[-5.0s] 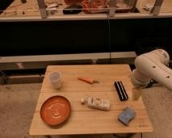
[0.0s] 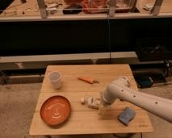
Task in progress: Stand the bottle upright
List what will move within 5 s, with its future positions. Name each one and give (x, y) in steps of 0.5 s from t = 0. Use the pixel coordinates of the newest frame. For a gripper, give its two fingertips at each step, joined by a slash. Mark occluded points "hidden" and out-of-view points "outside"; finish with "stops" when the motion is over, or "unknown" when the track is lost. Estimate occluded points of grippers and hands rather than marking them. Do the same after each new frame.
clear plastic bottle with white cap: (96, 103) (96, 104) (96, 104) (96, 104) (96, 104) (96, 104) (97, 104) (98, 103) (99, 102) (99, 100) (101, 99)
robot's right gripper: (98, 114)/(99, 96) (97, 114)/(98, 96) (96, 114)/(98, 96) (96, 113)/(98, 96) (96, 110)/(97, 99) (96, 106)/(97, 104) (97, 105)/(97, 104) (98, 104)/(98, 103) (99, 103)/(99, 102) (100, 101)/(100, 100) (102, 100)/(102, 99)

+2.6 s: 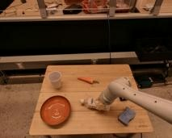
clear plastic bottle with white cap: (96, 104) (97, 104) (98, 103) (99, 102) (100, 100) (101, 99) (103, 99) (101, 101) (102, 104) (103, 106) (104, 108)
robot's right gripper: (97, 105)/(97, 104) (97, 105)/(97, 104) (98, 105)/(98, 103) (99, 103)/(99, 102) (100, 101)/(100, 100) (103, 100)/(102, 99) (105, 103)/(104, 97) (103, 109)/(100, 94) (102, 110)/(99, 93) (102, 110)/(99, 92) (104, 113)/(98, 94)

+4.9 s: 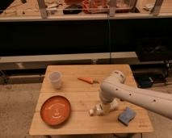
clear plastic bottle with white cap: (104, 108) (104, 108) (104, 108) (104, 108) (104, 108) (104, 108) (104, 108) (105, 107) (109, 102) (114, 92) (120, 82)
robot's right gripper: (103, 112)/(98, 93) (106, 116)/(98, 97) (103, 117)/(96, 99) (103, 118)/(96, 100) (103, 118)/(95, 101) (102, 118)/(94, 102) (100, 115)/(95, 105) (99, 113)/(96, 107) (105, 108)/(101, 101) (114, 98)/(111, 89) (119, 87)/(116, 78)

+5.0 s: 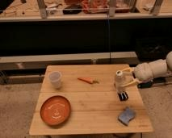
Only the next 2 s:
clear plastic bottle with white cap: (120, 82) (109, 79) (102, 81) (99, 87) (98, 92)
robot's right gripper: (119, 87)/(116, 78) (110, 81)/(108, 72) (100, 84)/(98, 75) (98, 89)/(96, 81) (97, 94)/(95, 86)

